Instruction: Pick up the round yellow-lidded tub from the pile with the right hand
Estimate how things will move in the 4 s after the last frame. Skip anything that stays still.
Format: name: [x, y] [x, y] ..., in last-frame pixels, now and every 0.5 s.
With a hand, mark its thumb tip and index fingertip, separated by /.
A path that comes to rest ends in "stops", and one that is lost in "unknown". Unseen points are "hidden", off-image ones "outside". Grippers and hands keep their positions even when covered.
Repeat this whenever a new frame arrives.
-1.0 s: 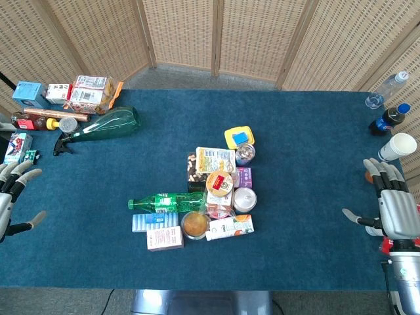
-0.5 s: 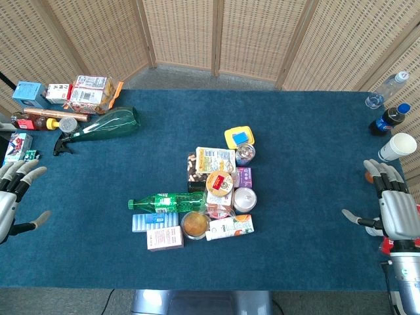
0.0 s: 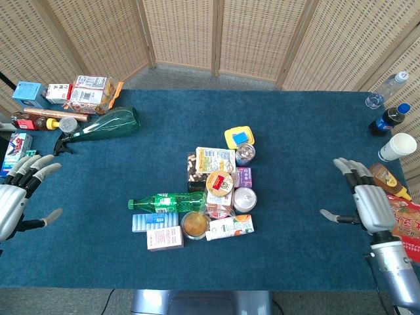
round yellow-lidded tub: [219, 183] [219, 183] [219, 183] [219, 183] [219, 183] [219, 184] [224, 187] [235, 174] [247, 149]
left robot hand: [61, 210]/[60, 165] [69, 203]/[70, 157] [66, 202]/[65, 154] [64, 201]/[60, 152] [57, 201]/[50, 150] [53, 201]/[43, 150] [50, 200]/[38, 149] [50, 203]/[37, 151] [50, 207]/[36, 156]
right robot hand: [321, 211]/[335, 161] [283, 204]/[284, 154] [256, 206]/[247, 157] [236, 208]/[222, 162] [224, 210]/[209, 165] [223, 207]/[207, 165] [227, 203]/[215, 172] [236, 191]/[228, 157] [241, 168]/[239, 131]

